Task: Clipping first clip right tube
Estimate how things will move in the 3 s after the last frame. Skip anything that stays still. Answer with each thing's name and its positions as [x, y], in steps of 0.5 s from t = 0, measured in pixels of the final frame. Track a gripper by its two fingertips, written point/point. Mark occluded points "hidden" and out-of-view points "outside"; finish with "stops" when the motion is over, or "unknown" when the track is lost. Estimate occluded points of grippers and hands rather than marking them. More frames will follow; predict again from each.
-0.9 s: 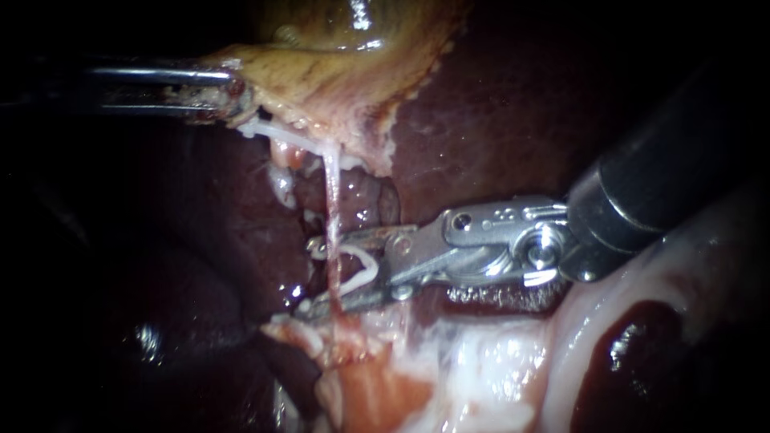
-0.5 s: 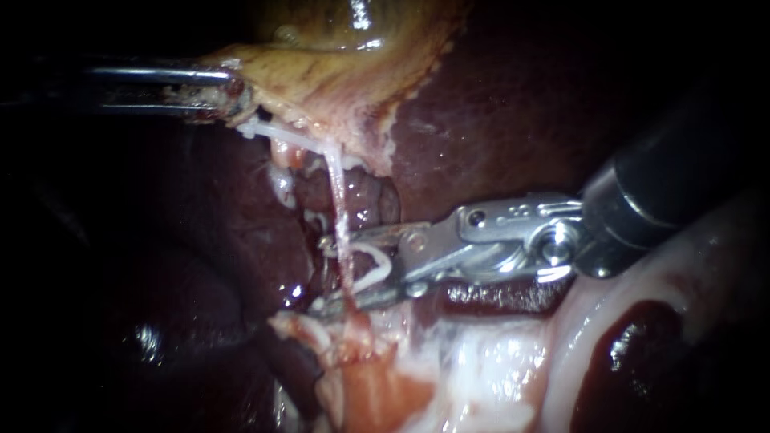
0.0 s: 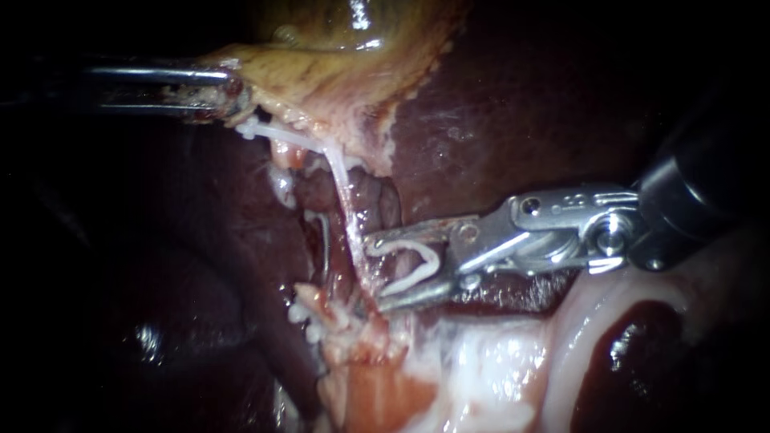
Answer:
white surgical clip: [405, 266] [419, 280] [365, 317] [348, 351] [350, 359] [342, 335] [338, 336]
thin pink tissue tube: [354, 236] [344, 233] [341, 234] [338, 244] [337, 249] [338, 242] [338, 241]
right gripper: [365, 242]/[365, 309] [374, 256]/[372, 324] [321, 294]/[320, 363] [297, 330]/[302, 399] [295, 343]/[302, 407] [289, 335]/[291, 373] [286, 348]/[290, 366]

